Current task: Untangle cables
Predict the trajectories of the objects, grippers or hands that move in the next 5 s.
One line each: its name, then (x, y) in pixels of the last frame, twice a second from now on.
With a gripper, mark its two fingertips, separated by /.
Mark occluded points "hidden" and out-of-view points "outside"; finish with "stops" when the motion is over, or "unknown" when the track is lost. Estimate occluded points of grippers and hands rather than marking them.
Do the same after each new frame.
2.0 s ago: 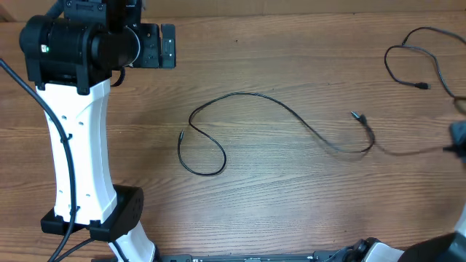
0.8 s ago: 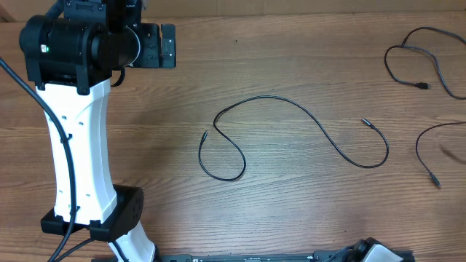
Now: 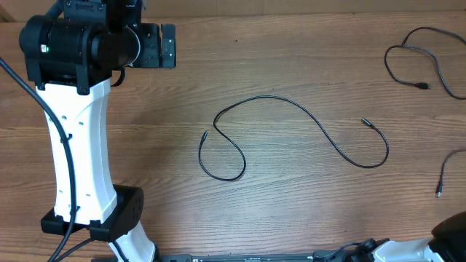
black cable with silver plugs: (293, 137) (293, 137) (293, 137) (293, 137) (293, 137) (293, 137) (293, 137) (293, 137) (293, 137) (296, 125) (317, 79)
thin black cable: (450, 171) (450, 173) (450, 173) (449, 178) (447, 190) (446, 195) stops
robot's left gripper: (123, 47)/(172, 47) (123, 47)/(172, 47) (123, 47)/(172, 47) (123, 47)/(172, 47) (123, 47)/(172, 47) (123, 47)/(172, 47) (122, 46)/(171, 47) (107, 46)/(157, 45) (100, 47)/(149, 43) stops
robot's right gripper: outside outside outside outside outside (380, 94)/(412, 109) (280, 114)/(307, 115) (230, 151)/(258, 143) (243, 166)/(249, 164) (240, 116)/(240, 116) (279, 3)/(279, 3)

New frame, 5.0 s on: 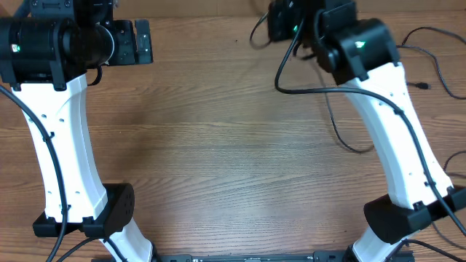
black cable with silver plugs: (317, 79) (336, 74) (350, 84) (363, 94) (351, 99) (346, 101) (349, 104) (358, 112) (363, 123) stops
robot's right gripper: (279, 3)/(279, 3) outside (396, 39)/(396, 39) (337, 73)/(337, 73) (256, 85)/(256, 85) (331, 91)/(331, 91) (350, 84)/(350, 84) (372, 82)/(372, 82) (384, 126)/(386, 127) (350, 150)/(378, 166) (345, 160)/(377, 178)

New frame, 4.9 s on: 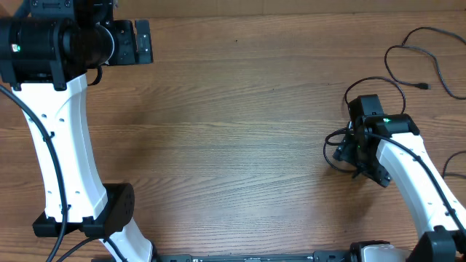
black cable with silver plugs: (366, 124) (366, 124) (366, 124) (367, 112) (366, 107) stops
robot's left gripper: (101, 47)/(150, 43) (101, 47)/(150, 43) (102, 48)/(151, 45) (102, 48)/(151, 45) (102, 46)/(150, 43) (103, 46)/(151, 42) (102, 49)/(151, 45) (9, 136)/(90, 136) outside (68, 201)/(138, 205) (90, 188)/(152, 210)
robot's right gripper: (346, 160)/(378, 177) (334, 162)/(363, 178) (323, 168)/(354, 183) (335, 137)/(364, 153) (331, 133)/(360, 148) (366, 95)/(407, 109) (383, 163)/(428, 180) (361, 163)/(401, 177) (359, 140)/(404, 141) (356, 127)/(399, 131) (347, 127)/(387, 131)

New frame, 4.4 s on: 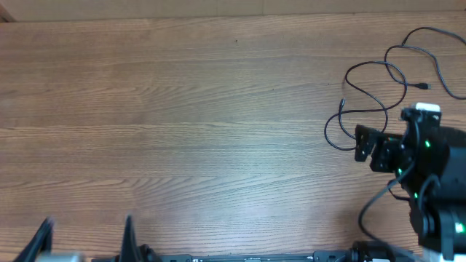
robot's left gripper: (55, 215)/(129, 213) (91, 190)/(153, 211) (81, 185)/(142, 201) (75, 165)/(138, 177) (128, 149)/(172, 155) (141, 165)/(180, 168) (142, 169)/(181, 171) stops
robot's right gripper: (358, 128)/(402, 132) (347, 127)/(388, 131) (346, 127)/(386, 131) (346, 125)/(386, 129) (344, 125)/(384, 129) (344, 125)/(384, 129) (341, 126)/(380, 129) (339, 126)/(377, 128) (339, 123)/(378, 126) (359, 133)/(406, 127) (364, 139)/(410, 130)

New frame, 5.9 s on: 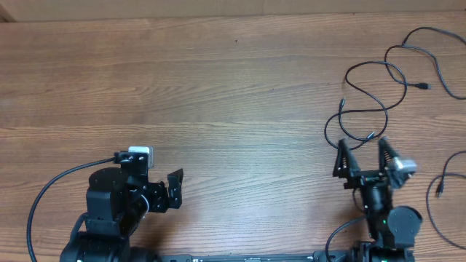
robot's left gripper: (142, 169)/(181, 171) (142, 169)/(181, 171) (142, 169)/(181, 171) (142, 169)/(181, 171) (113, 137)/(161, 145) (130, 141)/(173, 150) (124, 150)/(165, 153) (117, 149)/(159, 148) (117, 157)/(155, 150) stops

